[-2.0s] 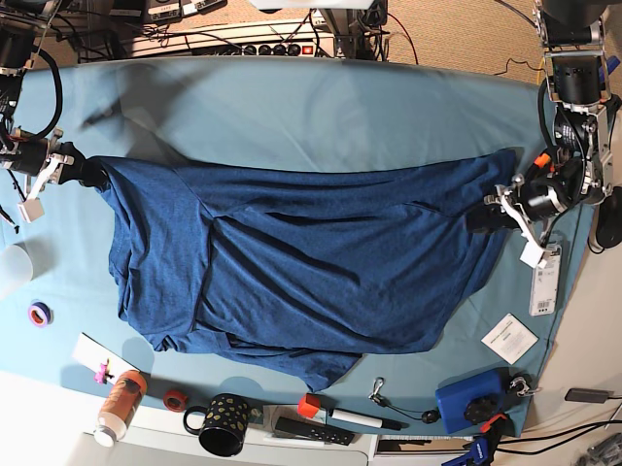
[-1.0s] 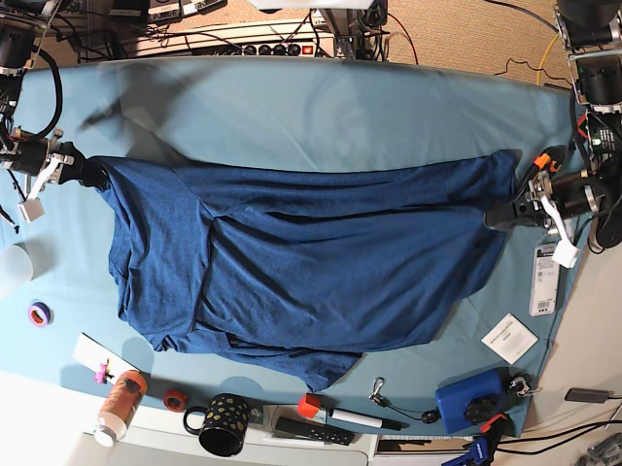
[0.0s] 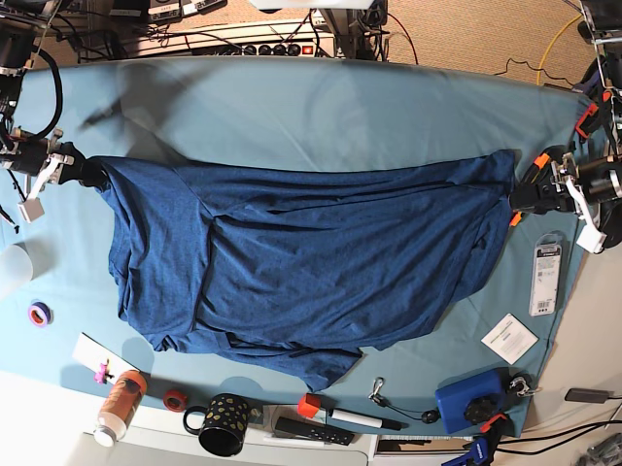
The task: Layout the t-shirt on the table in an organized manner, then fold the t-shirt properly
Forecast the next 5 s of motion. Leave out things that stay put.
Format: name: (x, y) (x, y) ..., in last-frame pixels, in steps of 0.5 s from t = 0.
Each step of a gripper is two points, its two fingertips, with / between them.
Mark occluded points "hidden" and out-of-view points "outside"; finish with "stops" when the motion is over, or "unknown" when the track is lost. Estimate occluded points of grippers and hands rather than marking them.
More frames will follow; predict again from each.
blue t-shirt: (294, 254) (294, 254) (294, 254) (294, 254) (293, 254) (293, 253) (298, 239) (300, 231) (296, 222) (291, 214) (288, 211)
robot's left gripper: (528, 218)/(516, 214) (503, 215)/(491, 212) (510, 214)/(496, 211) (490, 202)/(477, 199) (483, 204)/(483, 204) (497, 193)/(496, 193) (520, 183)/(519, 182) (516, 144)/(515, 144) (525, 136)/(525, 136) (532, 130)/(532, 130) (532, 130)/(531, 129)
robot's right gripper: (108, 171)/(107, 171) (108, 171)/(107, 171) (108, 171)/(107, 171) (108, 171)/(106, 171) (108, 171)/(107, 171) (103, 172)/(102, 172) (85, 176)/(84, 176) (87, 163)/(86, 163) (87, 144)/(86, 144) (92, 111)/(91, 111) (92, 105)/(91, 106)

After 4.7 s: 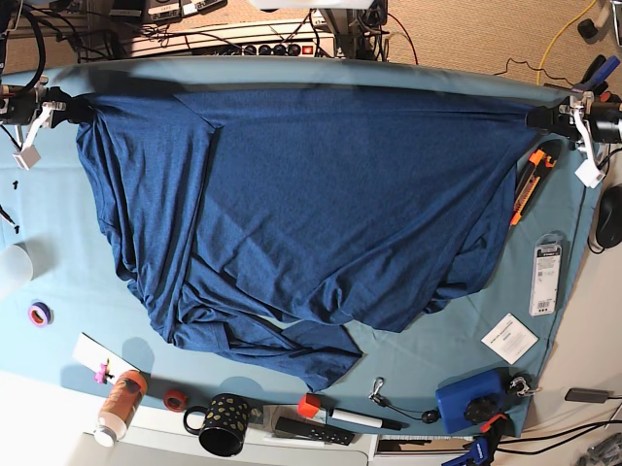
robot's left gripper: (532, 130)/(532, 130) (536, 132)/(527, 129) (536, 133)/(527, 129) (536, 133)/(527, 130) (536, 136)/(527, 133) (540, 165)/(531, 161) (539, 179)/(529, 175) (524, 176)/(515, 172) stops
robot's right gripper: (92, 105)/(91, 105) (93, 103)/(87, 103) (96, 102)/(84, 103) (41, 131)/(29, 129) outside (33, 253)/(23, 248) (86, 322)/(70, 319) (151, 337)/(132, 330) (177, 331)/(157, 325) (158, 322)/(157, 322) (161, 314)/(139, 309)

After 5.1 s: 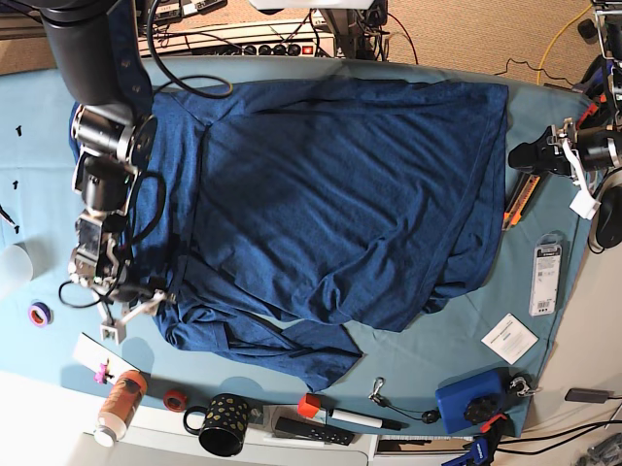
robot's right gripper: (166, 303)/(144, 298) (156, 321)/(154, 320) (159, 330)/(157, 330) (167, 317)/(165, 316) (170, 291)/(167, 291) (193, 305)/(175, 305) (174, 328)/(155, 327) (200, 332)/(180, 330) (185, 325)/(170, 324) (179, 309)/(174, 309) (180, 333)/(178, 333)

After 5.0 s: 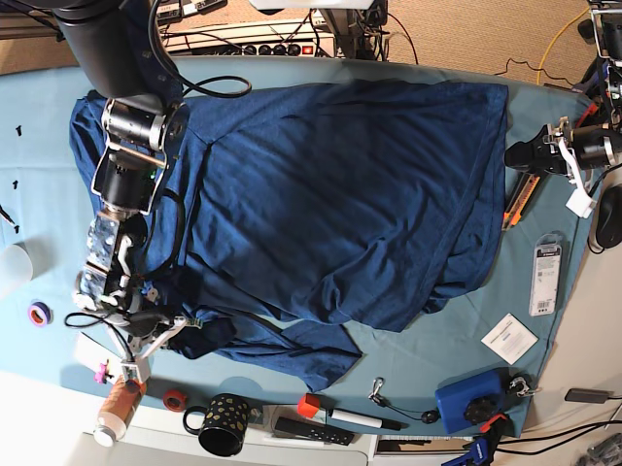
robot's left gripper: (519, 175)/(511, 171) (519, 175)/(511, 171) (519, 175)/(511, 171) (519, 175)/(511, 171) (519, 175)/(511, 171) (494, 173)/(485, 170) (444, 220)/(434, 205) (370, 184)/(358, 167) (394, 194)/(375, 172) (392, 189)/(373, 170) (379, 165)/(378, 164)
robot's right gripper: (180, 333)/(178, 333) (189, 294)/(187, 294) (228, 249)/(226, 250) (353, 199)/(351, 201) (367, 182)/(363, 187) (343, 206)/(325, 221) (233, 192)/(215, 196) (206, 156)/(191, 159) stops

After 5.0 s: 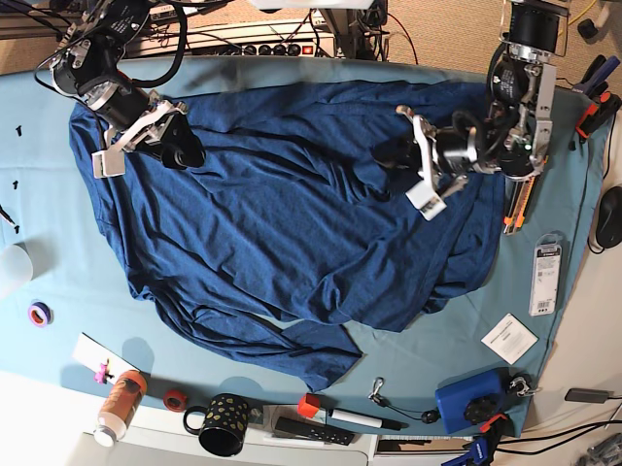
robot's left gripper: (379, 165)/(378, 164) (383, 184)/(363, 167) (365, 178)/(364, 177) (408, 173)/(407, 172) (456, 171)/(455, 170) (446, 165)/(445, 163) (442, 136)/(441, 134) (468, 167)/(447, 140) (462, 162)/(438, 133) stops
robot's right gripper: (205, 154)/(191, 157) (205, 154)/(191, 157) (206, 154)/(191, 157) (205, 153)/(191, 157) (205, 153)/(191, 157) (204, 152)/(190, 155) (204, 152)/(190, 155) (204, 152)/(190, 155) (201, 152)/(185, 156) (148, 159)/(130, 160) (99, 126)/(84, 125)

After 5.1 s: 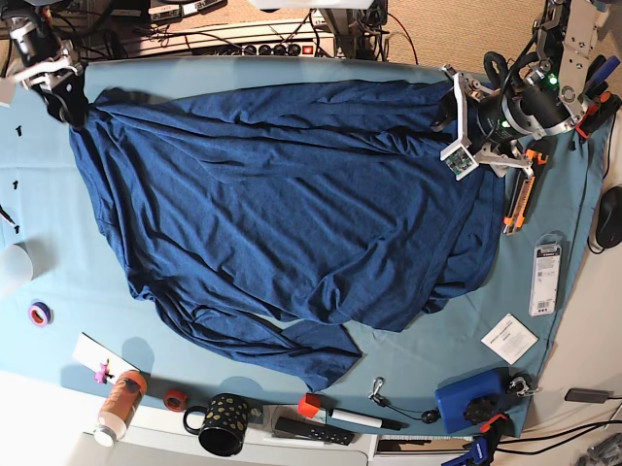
robot's left gripper: (457, 162)/(434, 133) (457, 162)/(434, 133) (457, 161)/(433, 133) (457, 162)/(433, 133) (461, 165)/(436, 138) (532, 165)/(502, 151) (493, 118)/(469, 110) (546, 127)/(522, 123) (521, 106)/(506, 105) (517, 107)/(502, 105) (507, 107)/(491, 105)
robot's right gripper: (89, 118)/(76, 115) (93, 117)/(88, 109) (96, 100)/(89, 90) (99, 124)/(93, 115) (122, 128)/(121, 127) (95, 124)/(94, 124) stops

